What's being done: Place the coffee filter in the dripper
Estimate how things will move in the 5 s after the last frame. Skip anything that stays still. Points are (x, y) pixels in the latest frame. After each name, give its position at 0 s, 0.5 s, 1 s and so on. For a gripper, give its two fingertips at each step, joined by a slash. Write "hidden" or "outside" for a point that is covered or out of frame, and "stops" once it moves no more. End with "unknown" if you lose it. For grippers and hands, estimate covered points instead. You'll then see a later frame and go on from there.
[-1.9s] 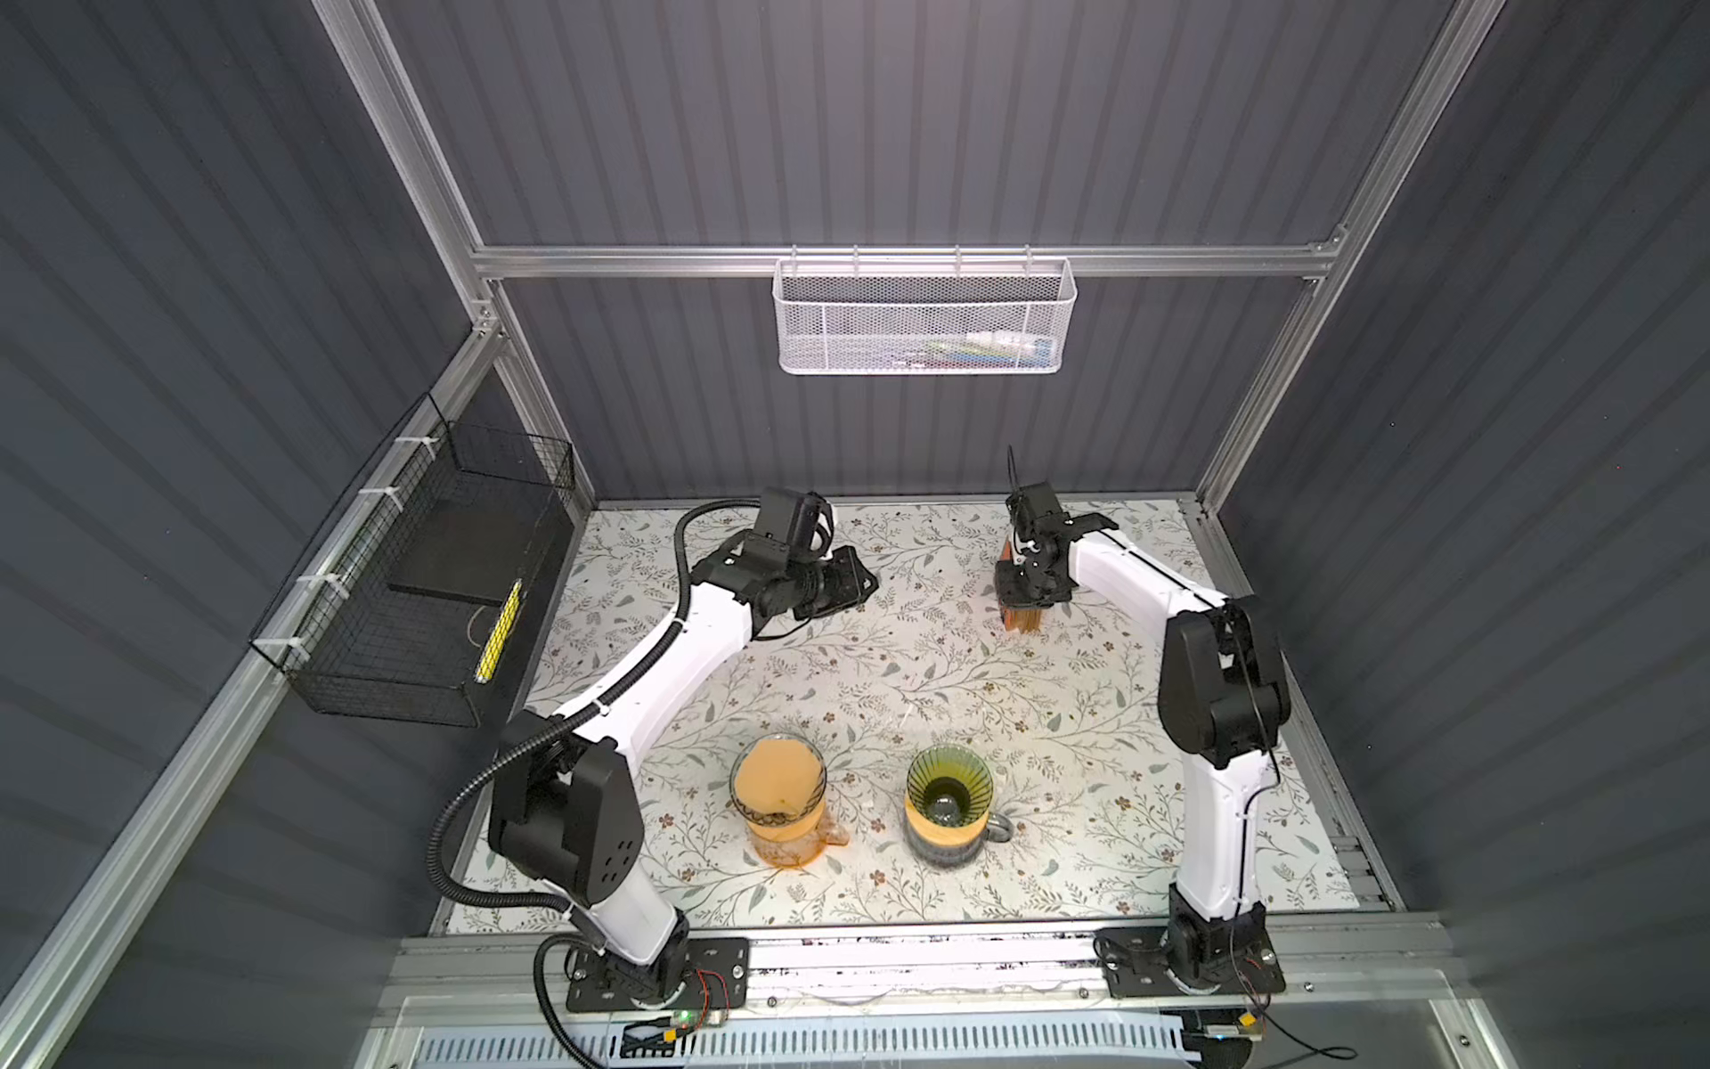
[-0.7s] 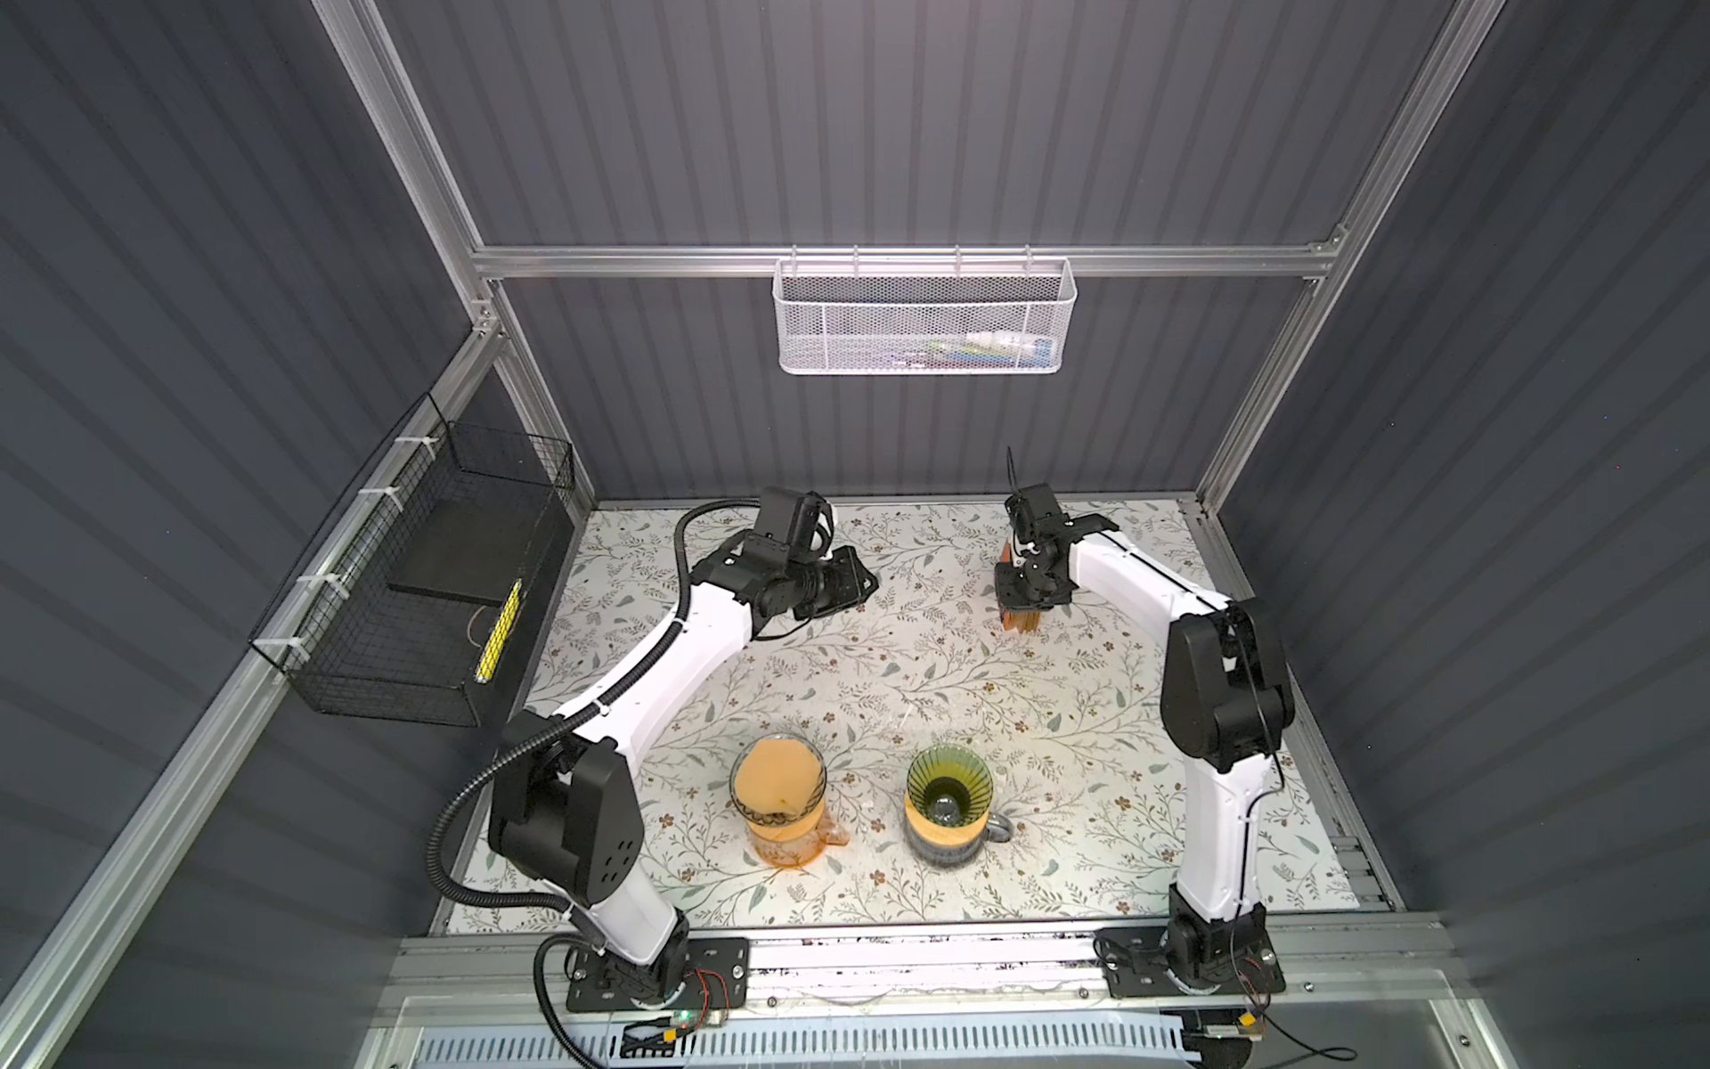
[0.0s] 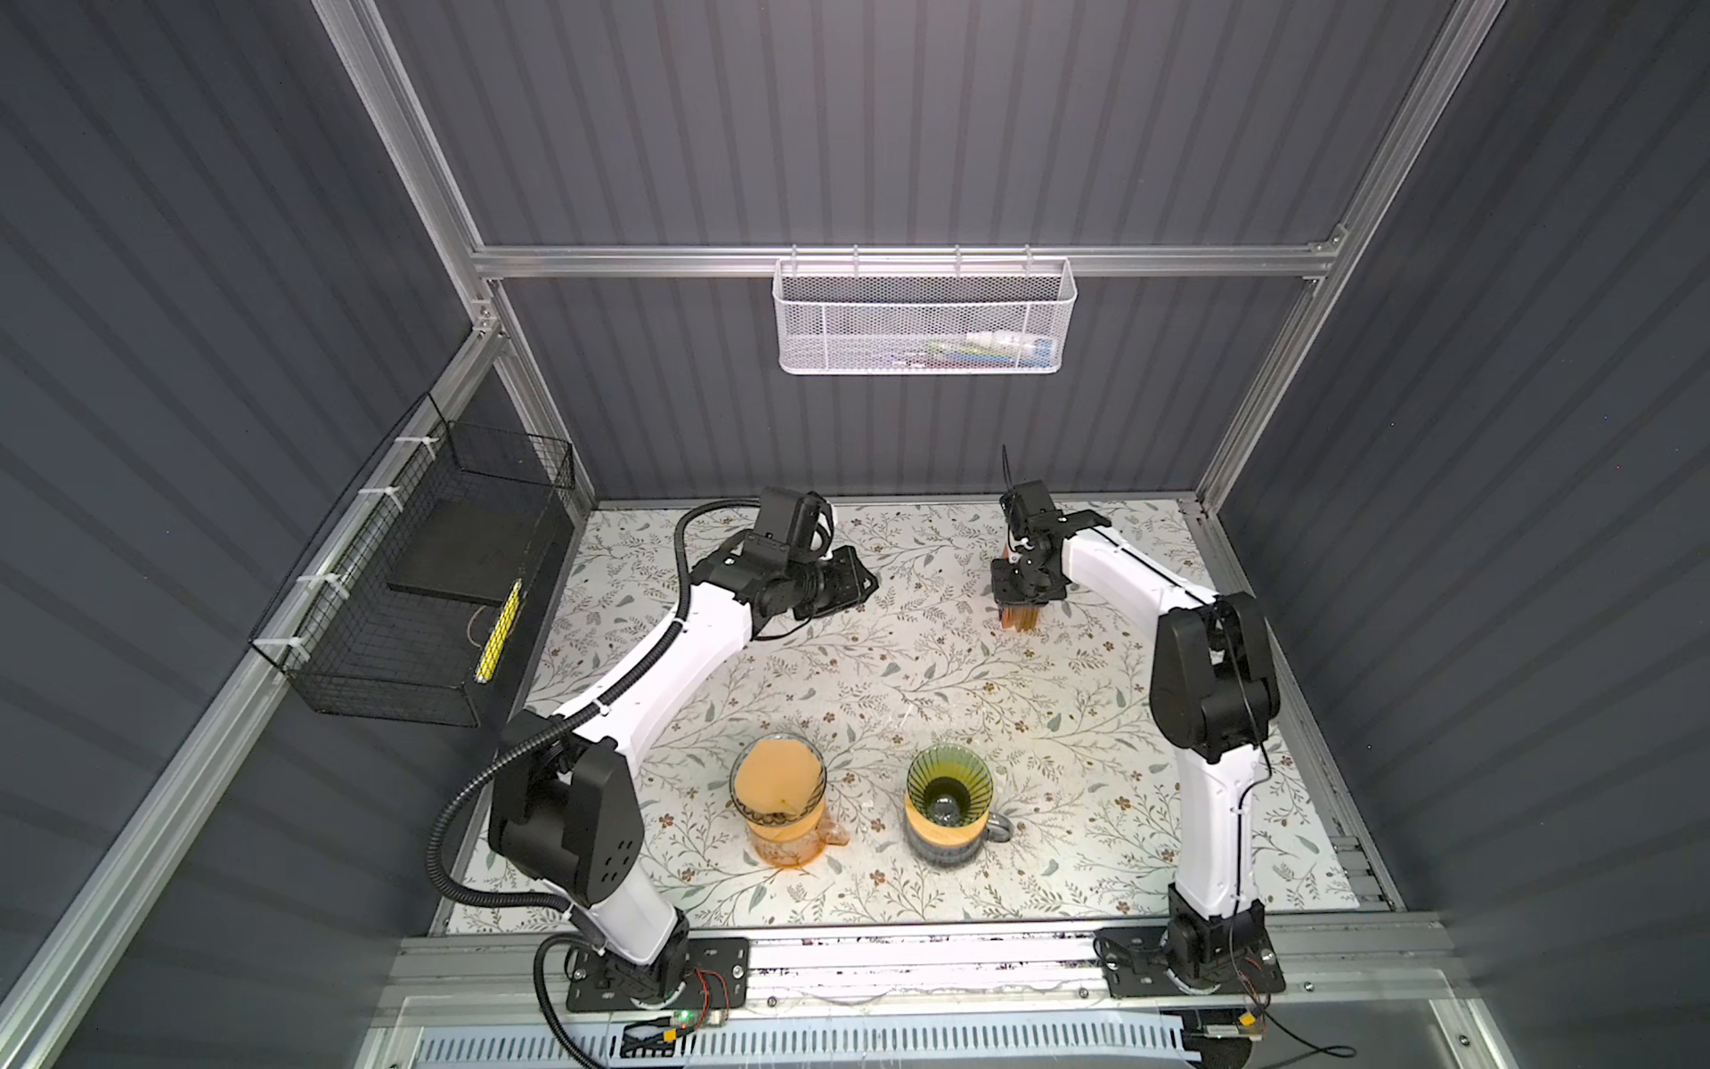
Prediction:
robot's right gripper: (1006, 599)/(1014, 599) (1009, 604)/(1012, 603) (1014, 609)/(1014, 609) (1012, 611)/(1022, 610) (1003, 600)/(1013, 600) (1009, 604)/(1010, 604) (1016, 618)/(1017, 618) (1017, 631)/(1031, 631) (1029, 628)/(1043, 628) stops

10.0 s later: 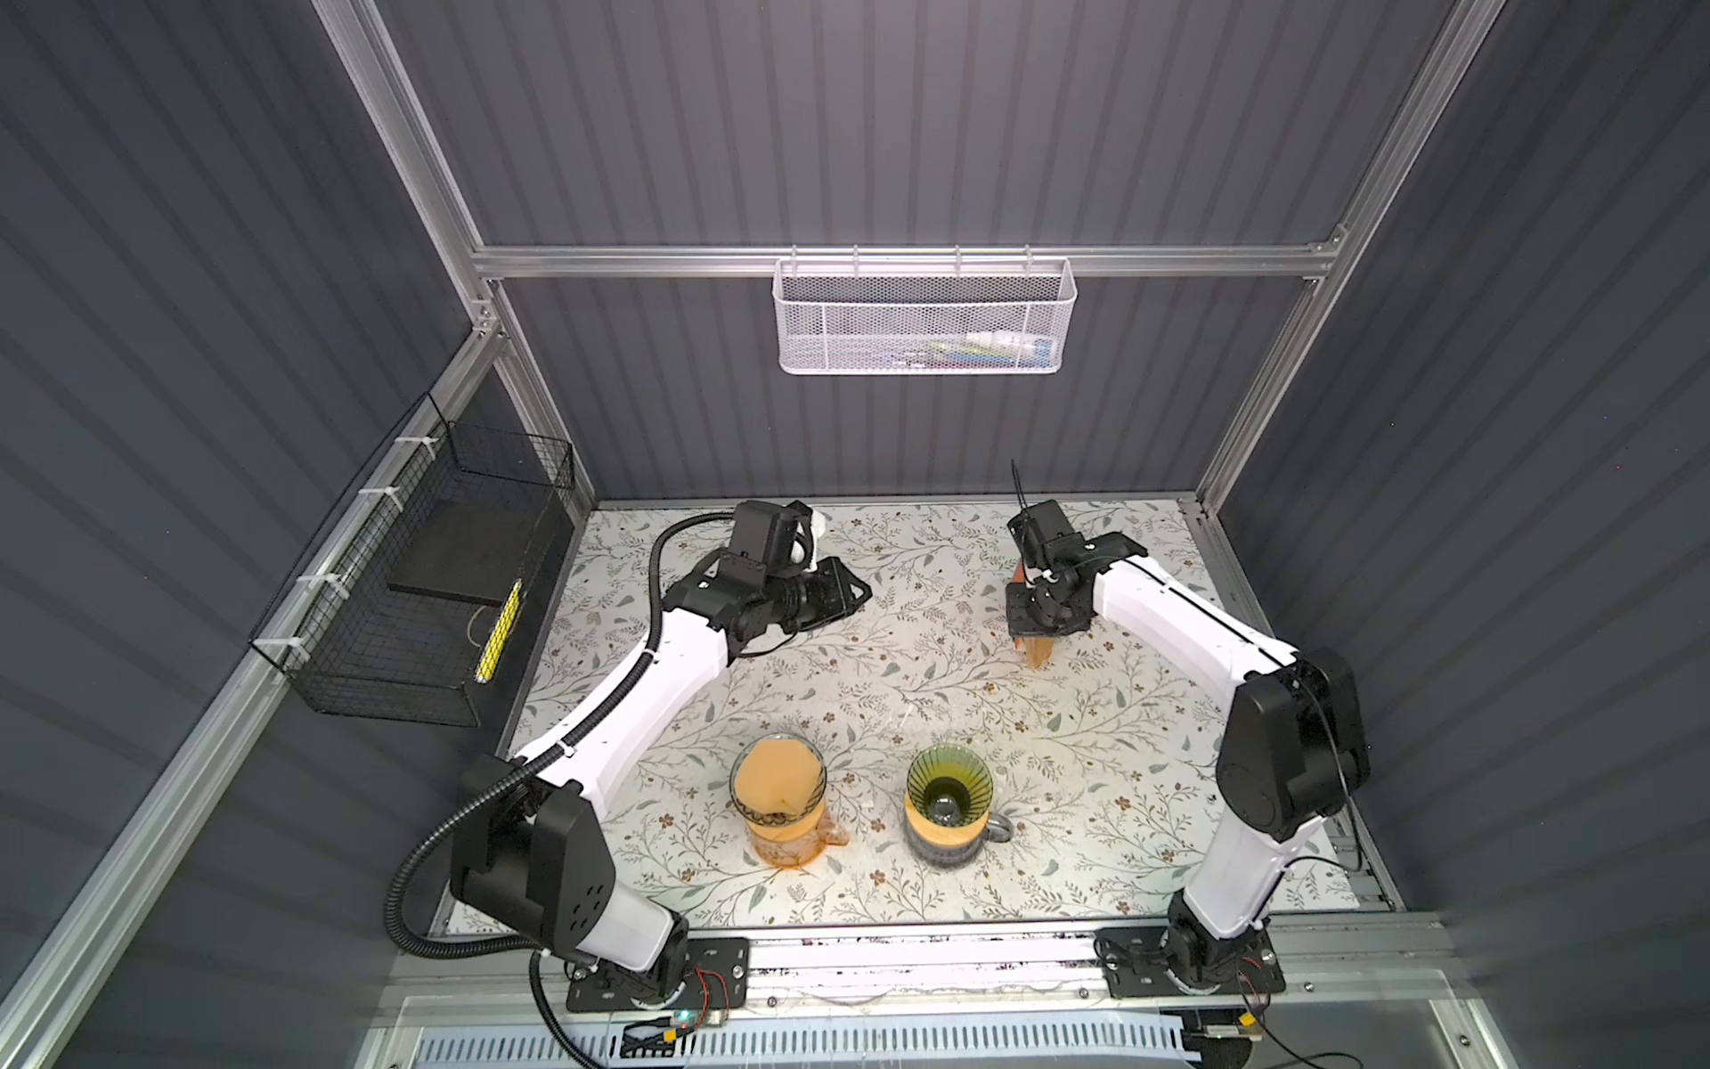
brown paper coffee filter: (1037, 631) (1039, 628) (1045, 623) (1024, 675) (1004, 726) (986, 768) (979, 780) (973, 786) stops
robot's left gripper: (854, 596)/(868, 590) (854, 590)/(867, 584) (850, 592)/(865, 586) (829, 605)/(847, 598) (800, 642)/(820, 635) (788, 665)/(809, 658) (787, 673)/(808, 667) (786, 677)/(805, 671) (785, 678)/(805, 672) (810, 673)/(828, 668) (940, 739)/(963, 743)
robot's right gripper: (1030, 624)/(1031, 624) (1034, 623)/(1034, 623) (1035, 611)/(1036, 611) (1014, 631)/(1015, 631) (995, 734)/(996, 734) (972, 761)/(973, 760) (968, 769)/(969, 769) (955, 780)/(956, 778) (935, 764)/(952, 753) (978, 709)/(997, 703) (1035, 732)/(1055, 732)

